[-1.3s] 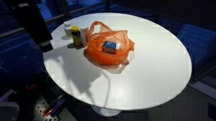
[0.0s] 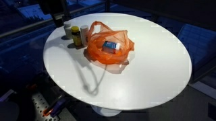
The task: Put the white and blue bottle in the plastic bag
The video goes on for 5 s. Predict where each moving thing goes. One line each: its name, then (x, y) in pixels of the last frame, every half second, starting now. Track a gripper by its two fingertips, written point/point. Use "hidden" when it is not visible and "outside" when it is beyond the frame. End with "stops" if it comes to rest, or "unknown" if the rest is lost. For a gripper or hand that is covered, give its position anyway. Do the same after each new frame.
white and blue bottle: (85, 36) (85, 36) (85, 36) (85, 36) (85, 36) (85, 36) (85, 36) (85, 36) (85, 36) (85, 35) (86, 31)
black robot gripper: (56, 25)/(60, 27) (62, 25)/(66, 27) (68, 26)/(73, 28) (74, 27)/(82, 33) (78, 26)/(87, 31) (79, 25)/(88, 30) (80, 23)/(89, 30) (80, 22)/(90, 30) (79, 23)/(88, 32) (82, 26)/(87, 30) (84, 22)/(88, 25)

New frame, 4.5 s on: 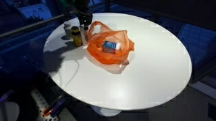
white and blue bottle: (85, 35) (86, 32) (92, 16) (101, 6) (113, 0) (111, 10) (109, 20) (106, 29) (104, 31) (103, 34) (104, 36)
black robot gripper: (82, 27)/(86, 30) (84, 22)/(88, 25) (89, 6)/(93, 9) outside outside outside (107, 9)/(112, 13) (103, 19)/(108, 23) (101, 21)/(106, 25) (101, 25)/(105, 28) (100, 19)/(107, 25)

